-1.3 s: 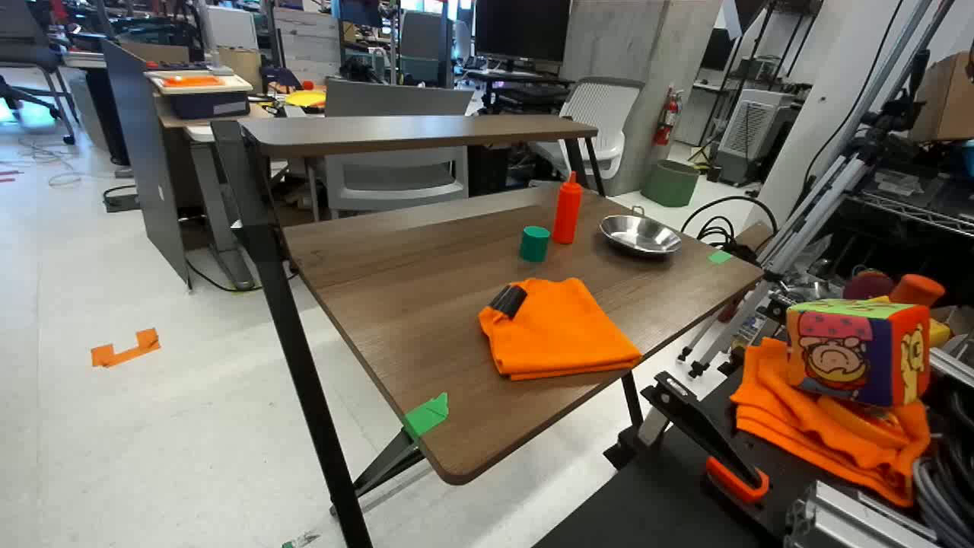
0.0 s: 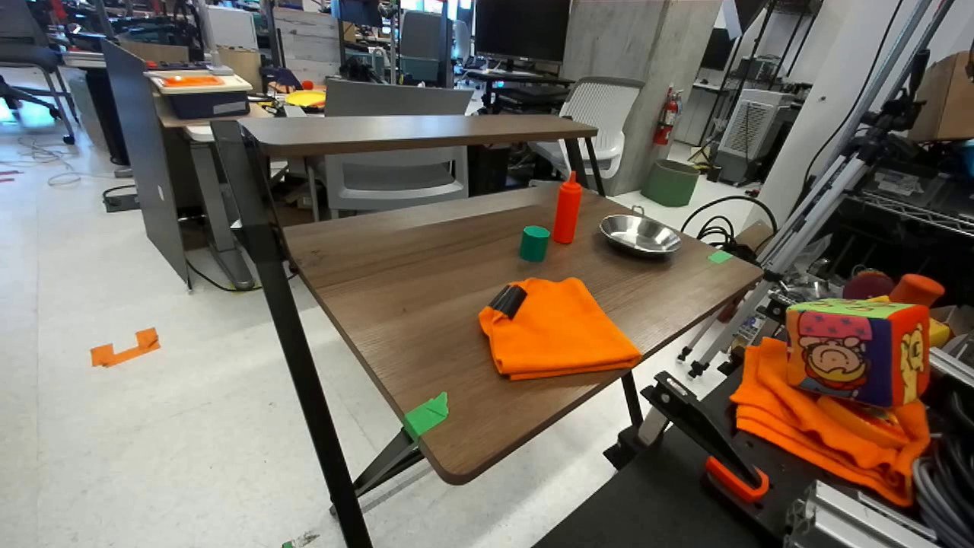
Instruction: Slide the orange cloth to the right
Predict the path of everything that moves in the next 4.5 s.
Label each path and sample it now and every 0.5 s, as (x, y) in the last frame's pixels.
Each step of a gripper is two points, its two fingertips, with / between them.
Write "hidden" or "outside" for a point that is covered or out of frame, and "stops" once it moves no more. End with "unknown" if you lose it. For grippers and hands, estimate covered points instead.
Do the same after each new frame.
folded orange cloth with black tag: (558, 329) (558, 329) (558, 329) (559, 328) (561, 327) (578, 321) (627, 310) (659, 302) (641, 298) (622, 294)
gripper: outside (727, 69)/(650, 43) (674, 198)/(601, 207) (629, 268)/(557, 287) (581, 297)/(510, 315) (591, 329)/(524, 350) (648, 314)/(584, 333) (688, 294)/(627, 315) (672, 286)/(611, 308) (632, 275)/(568, 292)

